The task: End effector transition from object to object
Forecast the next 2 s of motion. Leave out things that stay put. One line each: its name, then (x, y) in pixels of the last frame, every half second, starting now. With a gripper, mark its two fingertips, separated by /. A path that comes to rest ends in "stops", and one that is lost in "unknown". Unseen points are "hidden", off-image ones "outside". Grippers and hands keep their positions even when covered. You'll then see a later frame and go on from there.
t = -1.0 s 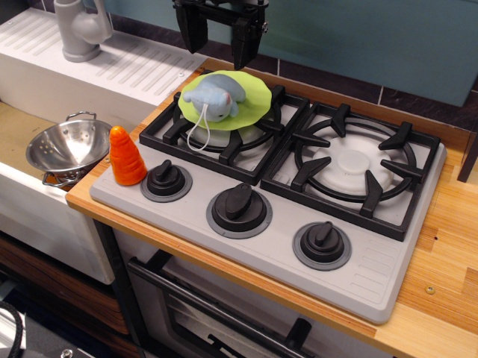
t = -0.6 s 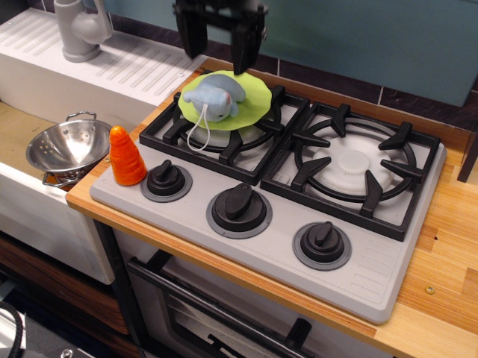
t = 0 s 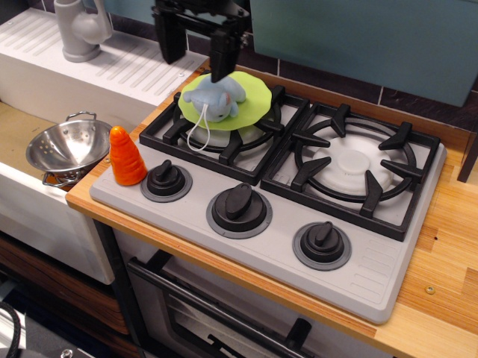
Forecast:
black two-finger robot gripper: (173, 62)/(217, 81) (155, 72)/(198, 93) (116, 83)/(155, 106) (115, 108)/(157, 132) (117, 132)/(163, 157)

